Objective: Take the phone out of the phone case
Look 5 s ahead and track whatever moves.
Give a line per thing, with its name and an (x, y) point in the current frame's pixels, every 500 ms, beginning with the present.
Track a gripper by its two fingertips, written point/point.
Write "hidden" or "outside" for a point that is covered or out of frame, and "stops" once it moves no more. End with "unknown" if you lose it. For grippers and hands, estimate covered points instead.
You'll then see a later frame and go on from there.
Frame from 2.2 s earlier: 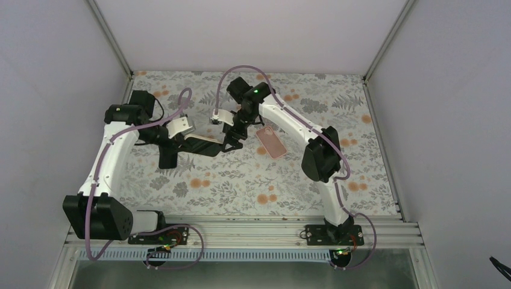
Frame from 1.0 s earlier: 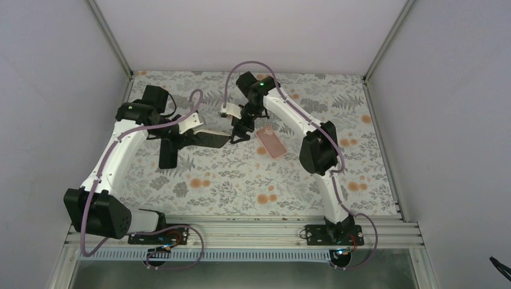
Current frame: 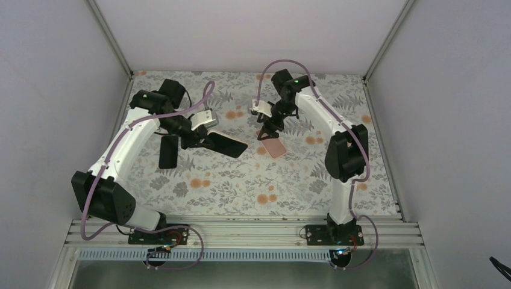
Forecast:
black phone with purple edge: (226, 144) (226, 144) (226, 144) (226, 143) (226, 142) (228, 139) (231, 142) (229, 134) (243, 115) (241, 79) (244, 69)
cream phone case: (226, 144) (226, 144) (226, 144) (226, 143) (226, 142) (228, 139) (231, 142) (229, 134) (243, 115) (242, 79) (245, 69)
robot's left gripper: (213, 143)/(213, 145) (213, 144)/(213, 145) (213, 143)/(213, 144) (213, 143)/(214, 144) (213, 142)/(213, 144) (216, 141)/(217, 142) (220, 138)/(220, 140) (218, 129)/(218, 130) (205, 98)/(216, 123) (233, 91)/(247, 114) (233, 79)/(251, 98)
robot's right gripper: (259, 140)/(259, 122) (249, 145)/(247, 129) (250, 150)/(248, 134) (250, 149)/(248, 134) (248, 145)/(247, 131) (246, 137)/(247, 123) (239, 145)/(236, 127) (236, 136)/(236, 134) (252, 121)/(252, 120) (251, 87)/(252, 86) (251, 78)/(252, 78)

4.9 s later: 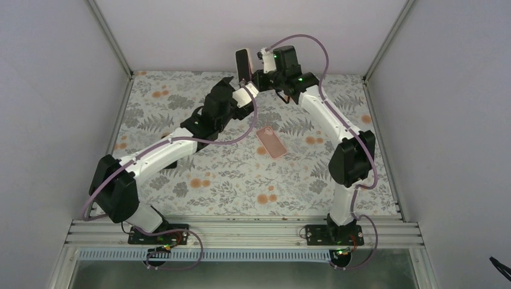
black phone with purple edge: (244, 69) (243, 65) (243, 64) (242, 64) (242, 63) (241, 60) (240, 55) (246, 51) (247, 64) (224, 98) (217, 144)
cream phone case: (245, 69) (244, 65) (243, 64) (243, 64) (243, 63) (242, 60) (241, 55) (247, 51) (256, 66) (275, 110) (281, 159)
robot's left gripper: (233, 78)/(251, 98) (228, 73)/(247, 91) (233, 73)/(252, 92) (232, 72)/(251, 90) (230, 71)/(250, 88) (231, 71)/(248, 82) (221, 63)/(237, 69) (237, 65)/(239, 65) (233, 76)/(235, 77) (215, 113)/(216, 114) (207, 149)/(208, 150)
robot's right gripper: (251, 79)/(252, 78) (250, 74)/(252, 74) (250, 74)/(251, 74) (249, 75)/(251, 75) (248, 75)/(250, 74) (247, 71)/(249, 71) (240, 67)/(242, 67) (243, 64)/(245, 64) (261, 77)/(263, 76) (278, 119)/(279, 119) (291, 166)/(292, 165)

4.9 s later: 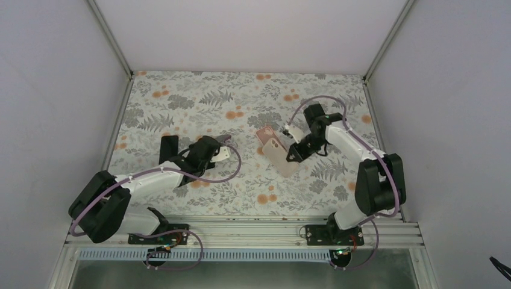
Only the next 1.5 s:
black phone with purple edge: (216, 142) (224, 156) stops
cream phone case: (280, 157) (287, 172) stops
robot's left gripper: (207, 146)/(207, 148) (213, 160)/(215, 174) (205, 120)/(218, 143) (130, 94)/(158, 104)
robot's right gripper: (288, 160)/(289, 159) (295, 176)/(298, 173) (311, 159)/(331, 145) (319, 121)/(345, 114)

